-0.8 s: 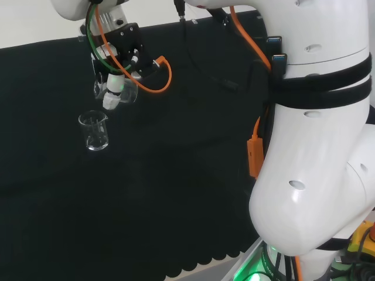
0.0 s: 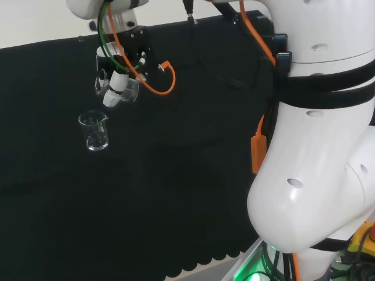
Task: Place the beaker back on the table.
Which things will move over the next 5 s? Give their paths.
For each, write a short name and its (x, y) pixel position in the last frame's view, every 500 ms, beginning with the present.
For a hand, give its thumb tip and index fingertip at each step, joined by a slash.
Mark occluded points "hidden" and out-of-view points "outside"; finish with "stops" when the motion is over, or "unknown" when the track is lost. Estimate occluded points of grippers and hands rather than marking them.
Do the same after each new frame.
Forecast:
clear glass beaker: (117, 87) (123, 83) (129, 84) (132, 89) (134, 94) (135, 98) (136, 101) (136, 101) (134, 103) (135, 105) (135, 107)
robot hand: (108, 104)/(103, 81) (111, 99)/(108, 79) (117, 97)/(115, 79) (120, 100)/(120, 82) (122, 104)/(122, 86) (123, 107)/(124, 90) (124, 109)/(125, 92) (125, 108)/(126, 91) (123, 110)/(124, 93) (124, 112)/(125, 95) (124, 114)/(125, 95)

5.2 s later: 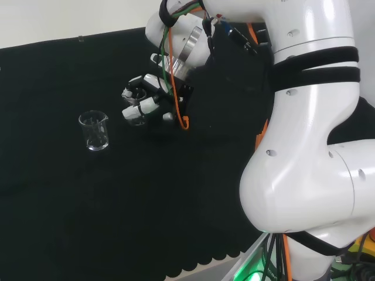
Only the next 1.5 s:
robot hand: (124, 114)/(125, 95) (125, 110)/(123, 87) (127, 107)/(123, 83) (127, 102)/(124, 78)

